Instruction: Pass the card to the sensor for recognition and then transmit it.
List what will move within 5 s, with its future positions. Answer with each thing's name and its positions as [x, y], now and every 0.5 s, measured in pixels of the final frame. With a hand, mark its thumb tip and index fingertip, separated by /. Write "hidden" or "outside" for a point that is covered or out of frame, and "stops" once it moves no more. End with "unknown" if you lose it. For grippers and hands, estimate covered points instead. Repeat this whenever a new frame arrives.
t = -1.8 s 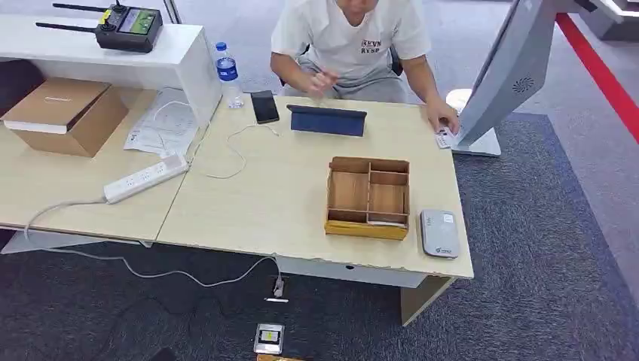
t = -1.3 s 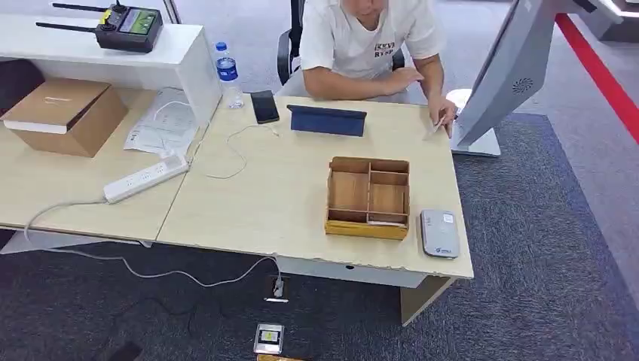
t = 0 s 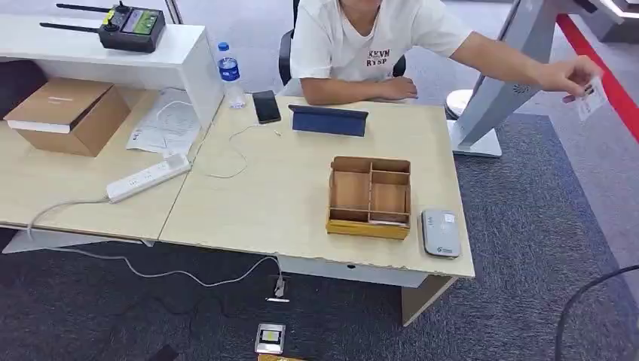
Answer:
white ID card: [590, 99] [544, 88] [497, 76] [461, 72] [452, 74] [450, 76] [467, 103] [490, 133] [508, 161] [487, 198] [461, 218]
robot hand: outside outside outside [473, 80]/[491, 24] [460, 78]/[468, 52] [455, 79]/[456, 69] [473, 104]/[474, 95] [498, 135]/[501, 128] [510, 162]/[511, 154] [487, 199]/[485, 190] [462, 220]/[459, 212]
human hand on the left: [408, 82]/[417, 94] [409, 83]/[418, 95] [410, 85]/[418, 97] [410, 86]/[418, 98] [409, 86]/[418, 98] [408, 86]/[416, 98] [404, 87]/[411, 98] [401, 88]/[407, 99] stops
human hand on the right: [582, 93]/[596, 84] [541, 85]/[553, 82] [501, 77]/[511, 81] [469, 72]/[479, 80] [454, 70]/[465, 73] [423, 106]/[432, 111] [401, 143]/[407, 150] [398, 152]/[403, 158] stops

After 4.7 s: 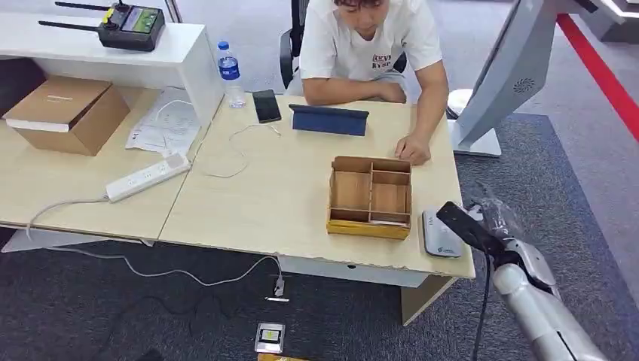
white ID card: [468, 214] [456, 221] [445, 223] [440, 222] [448, 212] [459, 151] [425, 100] [408, 94] [401, 98] hidden hidden
robot hand: [469, 216]/[466, 207] [457, 223]/[454, 215] [447, 230]/[445, 222] [442, 234]/[440, 227] [447, 216]/[445, 209] [456, 152]/[454, 144] [432, 106]/[432, 97] [408, 101]/[407, 93] [402, 104]/[401, 94] [391, 106]/[405, 69] [397, 125]/[395, 108]
human hand on the right: [395, 152]/[401, 158] [395, 152]/[401, 158] [394, 153]/[401, 158] [394, 153]/[400, 158] [398, 151]/[403, 157] [421, 124]/[432, 129] [414, 94]/[424, 100] [404, 89]/[413, 96] [395, 94]/[405, 100] [412, 104]/[421, 112] [402, 133]/[409, 147]

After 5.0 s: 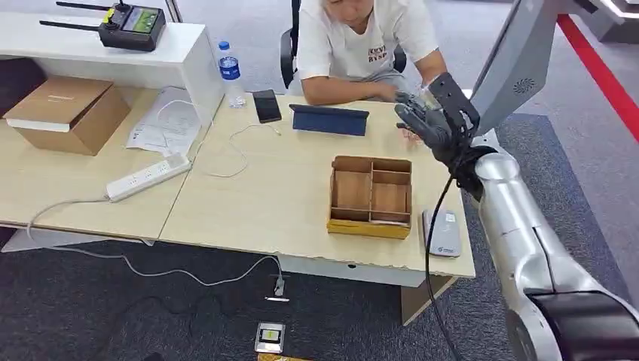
robot hand: [397, 125]/[395, 108] [406, 149]/[417, 124] [410, 172]/[428, 155] [378, 237]/[395, 182] [380, 233]/[397, 172] [381, 231]/[395, 169] [379, 234]/[388, 177] [378, 237]/[387, 183] [383, 236]/[395, 183] [393, 236]/[406, 183] [400, 236]/[415, 184]
human hand on the right: [402, 133]/[409, 147] [402, 153]/[409, 161] [400, 155]/[411, 165] stops

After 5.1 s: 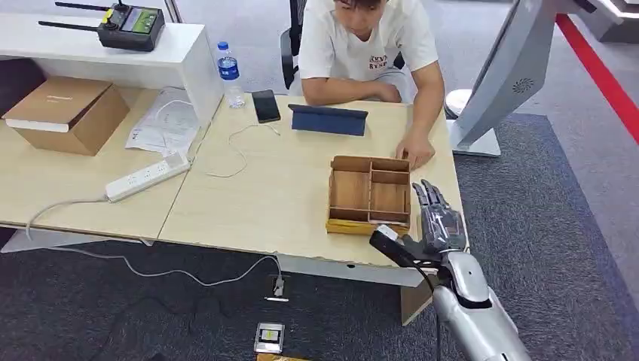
brown card: [387, 223] [387, 223] [387, 223] [387, 223] [387, 223] [386, 221] [391, 220] [397, 207] [420, 160] [432, 119] hidden
robot hand: [399, 236]/[414, 184] [383, 235]/[397, 185] [381, 236]/[393, 186] [382, 233]/[396, 184] [384, 234]/[398, 187] [392, 223]/[393, 210] [393, 223]/[390, 214] [400, 209]/[397, 199] [424, 165]/[417, 153] [435, 118]/[430, 107] [429, 104]/[428, 86]
human hand on the right: [397, 156]/[409, 168] [397, 156]/[409, 168] [397, 156]/[409, 168] [397, 156]/[409, 168] [397, 156]/[409, 168] [397, 156]/[409, 168] [397, 161]/[408, 168] [397, 159]/[407, 167] [409, 93]/[420, 94] [403, 107]/[420, 116] [408, 107]/[421, 114]

